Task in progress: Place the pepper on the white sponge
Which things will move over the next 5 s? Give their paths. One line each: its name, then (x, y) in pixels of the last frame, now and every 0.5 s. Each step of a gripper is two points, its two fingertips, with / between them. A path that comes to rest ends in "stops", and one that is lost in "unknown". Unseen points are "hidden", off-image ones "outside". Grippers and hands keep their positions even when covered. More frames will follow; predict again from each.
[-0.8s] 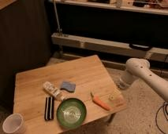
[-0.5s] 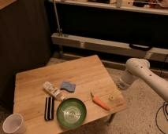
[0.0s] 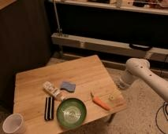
orange carrot-shaped pepper: (100, 102) (100, 102) (100, 102) (100, 102) (100, 102) (100, 102) (100, 102) (100, 102) (100, 102) (101, 100) (91, 93)
robot's right gripper: (117, 90)/(111, 101) (117, 90)/(111, 101) (117, 90)/(111, 101) (117, 90)/(111, 101) (110, 92)/(105, 108) (100, 94)/(97, 111) (101, 95)/(95, 111) (102, 93)/(94, 106) (101, 97)/(96, 105) (99, 99)/(99, 100) (90, 92)/(89, 92)

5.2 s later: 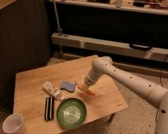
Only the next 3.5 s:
orange carrot-shaped pepper: (86, 90) (72, 89) (66, 88) (65, 88) (66, 85) (66, 84) (67, 84) (69, 80)
blue-grey sponge: (68, 87) (68, 87) (68, 87) (68, 87) (68, 87) (68, 87) (69, 87) (70, 83)
robot's right gripper: (84, 90)/(83, 90) (70, 90)/(69, 90) (64, 88)/(64, 89) (64, 88)/(63, 89) (64, 85)/(64, 86) (66, 82)/(64, 90) (68, 80)/(64, 93) (68, 80)/(64, 93)

